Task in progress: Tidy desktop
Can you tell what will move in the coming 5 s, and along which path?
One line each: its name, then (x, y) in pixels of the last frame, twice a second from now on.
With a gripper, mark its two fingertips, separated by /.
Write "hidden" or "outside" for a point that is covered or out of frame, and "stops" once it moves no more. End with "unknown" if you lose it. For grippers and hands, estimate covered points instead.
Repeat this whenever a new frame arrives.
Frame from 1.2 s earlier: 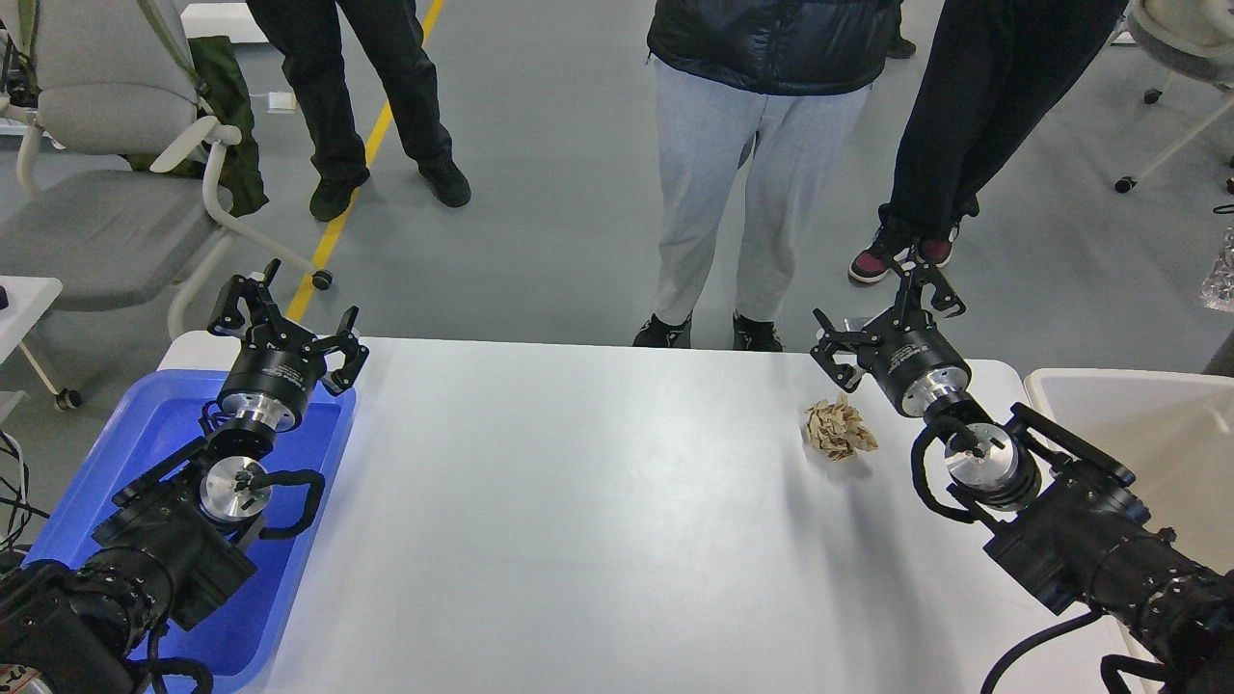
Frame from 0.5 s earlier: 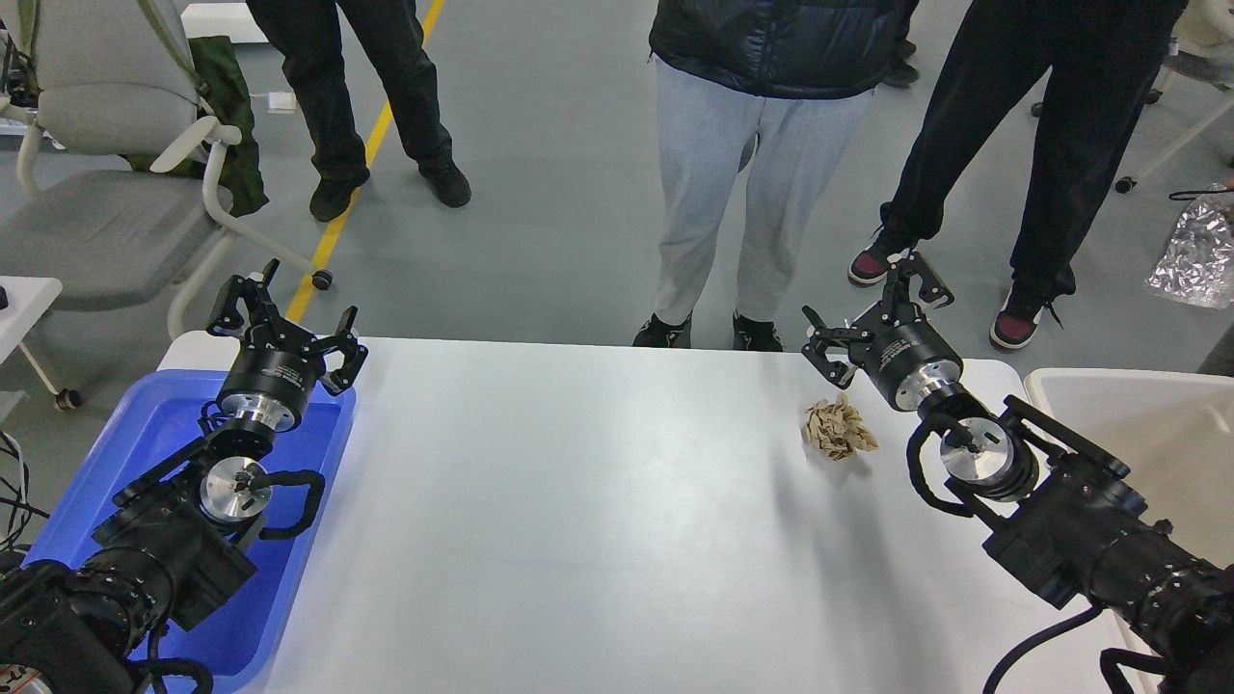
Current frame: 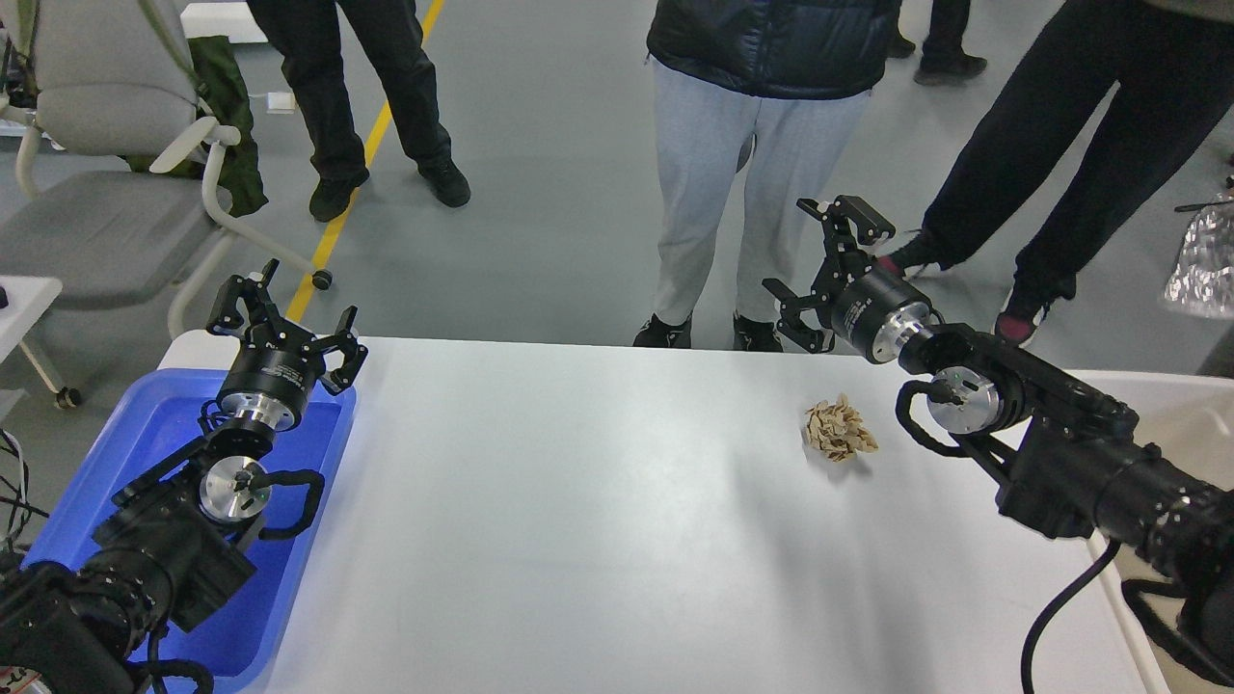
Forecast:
crumpled brown paper ball: (837, 430) (837, 430) (837, 430) (836, 429) (835, 426) (832, 424) (827, 424) (822, 423) (817, 422) (877, 359) (959, 283)
robot's right gripper: (805, 194)/(775, 267) (768, 269)/(813, 307) (799, 352)/(862, 346) (788, 397)/(850, 385) (789, 406)/(851, 392) (782, 415)/(837, 402) (784, 421)/(819, 411) (800, 427)/(800, 427) (802, 417)/(802, 417) (822, 360)/(822, 360) (863, 256)/(863, 256)

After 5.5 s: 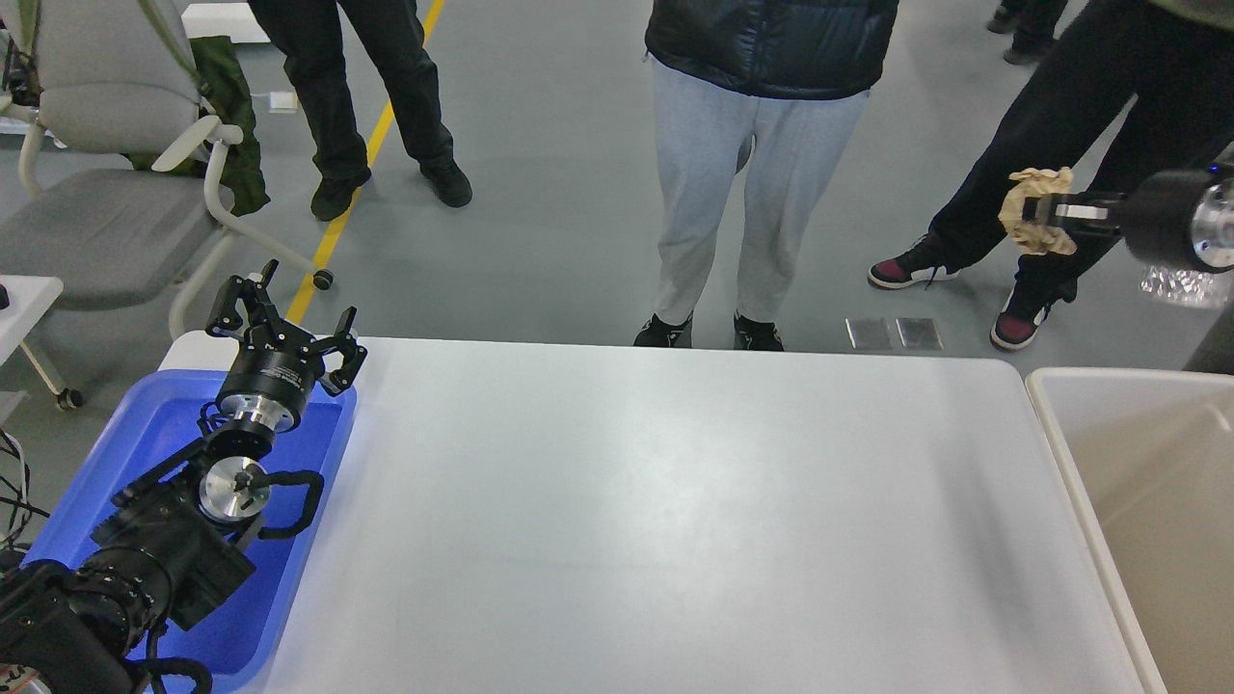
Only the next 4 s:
crumpled brown paper ball: (1037, 210) (1198, 337) (1226, 466) (1226, 511) hidden hidden hidden hidden hidden
robot's right gripper: (1031, 189)/(1031, 189) outside outside outside outside outside (1134, 192)/(1062, 257) (918, 178)/(855, 236) (836, 240)/(778, 295)

